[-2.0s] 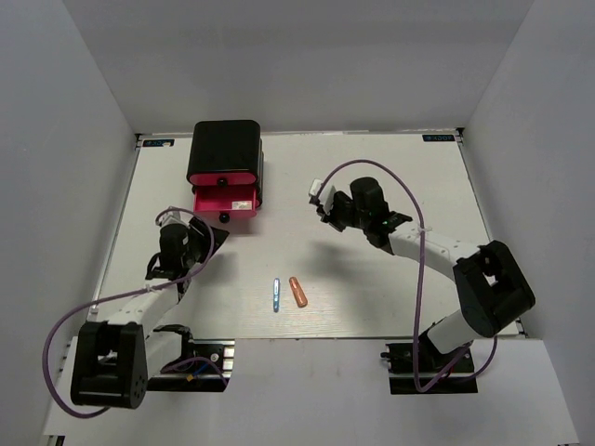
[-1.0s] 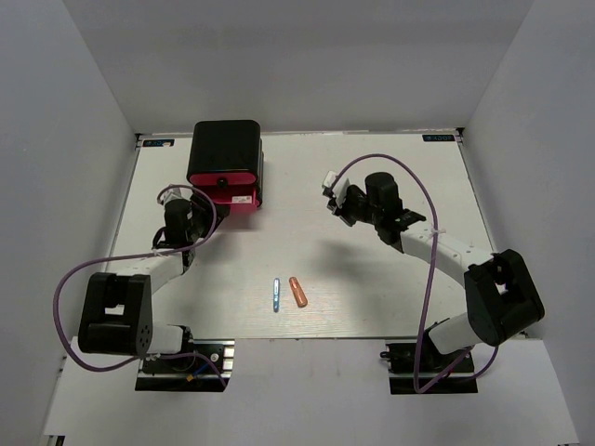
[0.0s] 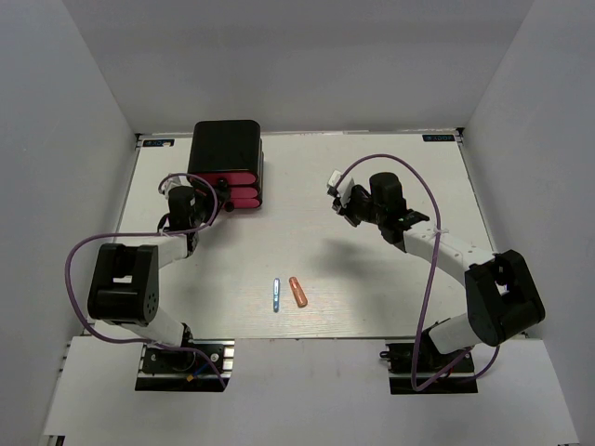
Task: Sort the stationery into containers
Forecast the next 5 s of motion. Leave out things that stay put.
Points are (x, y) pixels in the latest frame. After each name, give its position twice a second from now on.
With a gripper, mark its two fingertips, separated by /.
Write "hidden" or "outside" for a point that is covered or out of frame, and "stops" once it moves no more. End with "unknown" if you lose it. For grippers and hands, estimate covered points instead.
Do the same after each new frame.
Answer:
pink bottom drawer: (232, 189) (232, 189) (232, 189) (232, 189) (232, 189) (232, 189) (231, 189) (230, 188) (228, 203) (228, 210) (228, 210)
robot's left gripper: (220, 204)/(228, 190) (221, 205)/(230, 189) (222, 204)/(231, 188) (225, 208)/(229, 203) (227, 214)/(233, 207) (228, 212)/(235, 205) (227, 215)/(235, 205) (227, 208)/(232, 202) (227, 220)/(231, 214) (222, 233)/(234, 218) (214, 229)/(230, 215)
robot's right gripper: (333, 206)/(333, 206) (335, 205)/(335, 205) (336, 205)/(336, 205) (336, 205)/(336, 205) (337, 209)/(337, 209) (339, 208)/(339, 208) (339, 208)/(339, 208) (340, 209)/(340, 209) (336, 214)/(339, 208) (328, 255)/(327, 226) (319, 291)/(306, 271)

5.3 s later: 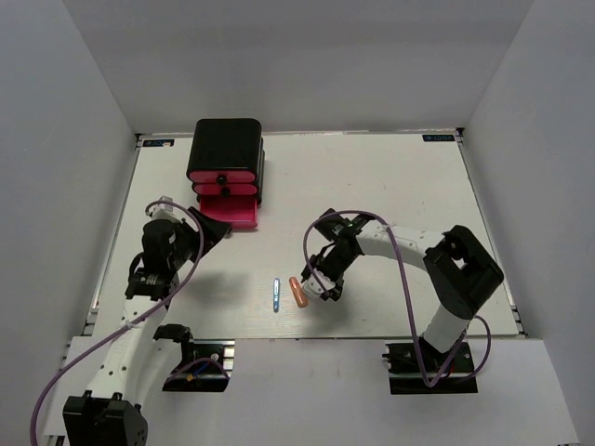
orange utility knife: (297, 292) (297, 292) hidden hidden hidden (238, 206) (232, 210) (233, 216) stops
robot's left gripper: (212, 238)/(228, 224) (206, 250)/(224, 236) (205, 256)/(222, 241) (203, 260)/(219, 245) (209, 264)/(225, 250) (210, 261)/(227, 249) (210, 261)/(227, 250) (211, 257)/(229, 247) (221, 249)/(238, 242) (238, 269)/(254, 261) (261, 285)/(283, 281)
robot's right gripper: (317, 296)/(301, 283) (309, 292)/(291, 283) (310, 298)/(290, 292) (308, 299)/(296, 296) (297, 287)/(291, 282) (249, 198)/(247, 189) (228, 212)/(227, 204) (232, 220)/(231, 207) (259, 200)/(262, 186) (322, 210)/(327, 204) (329, 205)/(337, 198)

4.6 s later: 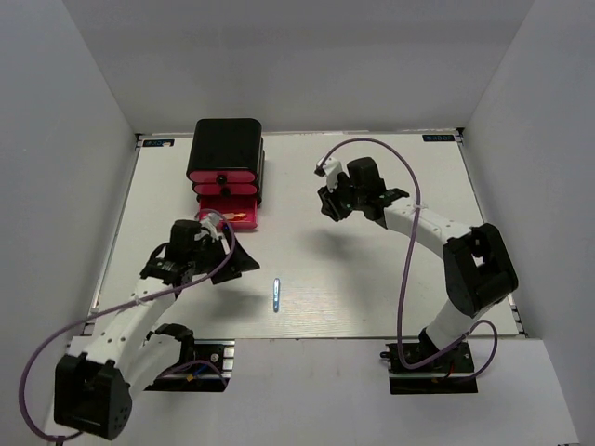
blue utility knife: (276, 295) (276, 295) (276, 294) (275, 285) (256, 240) (238, 213) (234, 216) stops
robot's left gripper: (242, 273)/(258, 265) (265, 285)/(287, 282) (270, 292)/(290, 291) (274, 283)/(277, 283) (254, 232)/(257, 229) (233, 210)/(234, 207) (229, 214)/(233, 202) (231, 197)/(231, 197) (229, 254)/(232, 253) (224, 254)/(235, 246) (220, 241)/(228, 235)
robot's right gripper: (323, 211)/(329, 204) (331, 206)/(338, 199) (342, 207)/(349, 200) (346, 214)/(353, 208) (347, 214)/(354, 208) (350, 212)/(357, 206) (352, 215)/(359, 209) (342, 227)/(359, 208) (338, 231)/(353, 211) stops

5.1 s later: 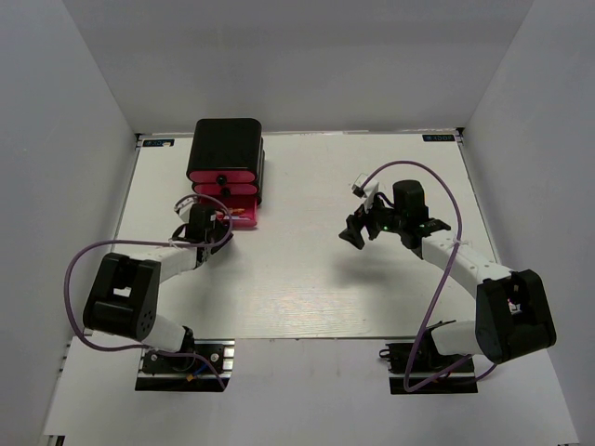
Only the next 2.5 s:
pink bottom drawer: (228, 208) (229, 200) (229, 195) (230, 188) stops
robot's left gripper: (221, 239)/(228, 232) (223, 232)/(230, 225) (225, 223)/(231, 216) (228, 217)/(234, 209) (228, 225)/(236, 214) (223, 239)/(242, 225)

